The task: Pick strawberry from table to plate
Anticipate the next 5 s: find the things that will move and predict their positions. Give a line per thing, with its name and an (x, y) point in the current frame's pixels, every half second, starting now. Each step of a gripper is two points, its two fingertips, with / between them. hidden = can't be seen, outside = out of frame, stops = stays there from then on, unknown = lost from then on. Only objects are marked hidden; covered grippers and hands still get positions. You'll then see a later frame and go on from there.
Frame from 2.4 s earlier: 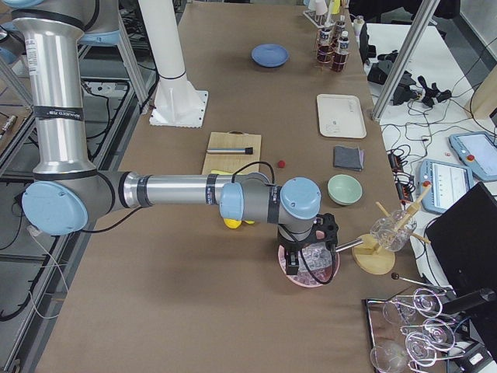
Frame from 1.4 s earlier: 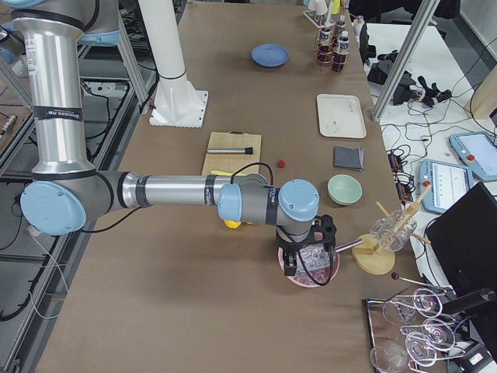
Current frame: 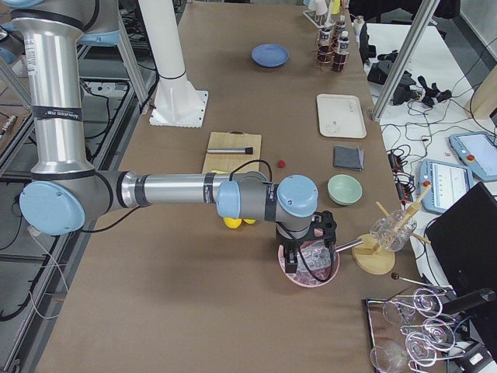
blue plate: (269, 55) (269, 55) (269, 55) (269, 55) (269, 55) (269, 55) (270, 57) (271, 57) (273, 57) (273, 70) (272, 84)
robot's left gripper: outside outside (285, 10)/(283, 15) (276, 34)/(275, 38) (272, 44)/(271, 48) (272, 46)/(270, 49) (271, 48)/(271, 49) (270, 49)/(270, 49) (272, 50)/(272, 50) (276, 58)/(276, 58) (269, 75)/(269, 76)
robot's right gripper: (287, 236)/(289, 266) (293, 223)/(295, 252) (295, 194)/(296, 219) (293, 180)/(293, 204) (292, 176)/(291, 200) (293, 172)/(291, 194) (293, 170)/(291, 193) (293, 170)/(291, 192) (294, 160)/(293, 181) (295, 150)/(293, 169) (297, 148)/(293, 166)

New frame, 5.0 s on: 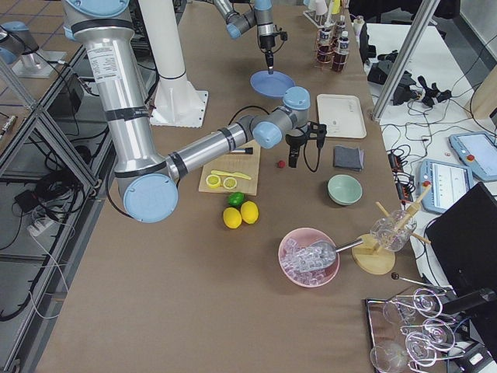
blue plate: (273, 83) (261, 101) (262, 107) stops
red strawberry: (281, 164) (281, 164) (281, 164) (281, 164) (281, 164) (281, 164) (281, 164) (281, 157) (281, 139) (280, 123) (274, 119)
robot's left gripper: (270, 74)/(270, 75) (259, 90)/(259, 91) (259, 96)/(259, 96) (266, 89)/(268, 92) (269, 83)/(272, 87) (270, 82)/(273, 87) (271, 82)/(273, 86) (275, 79)/(277, 83) (286, 65)/(284, 71) (295, 48)/(292, 54) (296, 28)/(293, 33)
robot's right gripper: (297, 148)/(293, 166) (290, 147)/(286, 165) (286, 148)/(282, 164) (282, 149)/(277, 165) (279, 150)/(275, 166) (282, 154)/(278, 168) (282, 160)/(279, 170) (286, 156)/(285, 162) (290, 138)/(289, 143) (281, 118)/(279, 123) (268, 108)/(268, 113)

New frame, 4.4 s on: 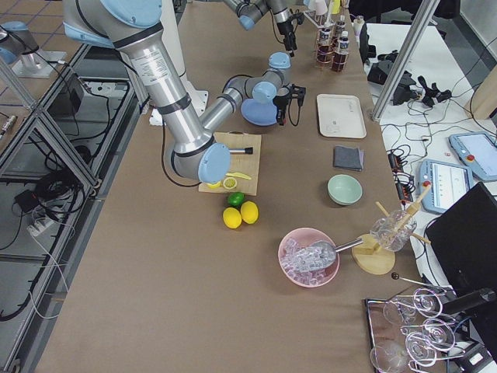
red strawberry: (281, 124) (275, 119) (269, 115) (263, 111) stops
robot's left gripper: (294, 50)/(291, 57) (295, 30)/(292, 36) (299, 20)/(296, 26) (301, 15)/(297, 20) (301, 14)/(297, 20) (300, 14)/(296, 19) outside/(296, 6) outside stops
robot's right gripper: (283, 121)/(281, 125) (269, 109)/(269, 113) (265, 108)/(265, 112) (263, 109)/(263, 113) (264, 106)/(263, 113) (269, 99)/(267, 112) (280, 130)/(280, 145) (287, 188)/(290, 208) (287, 223)/(289, 250) stops

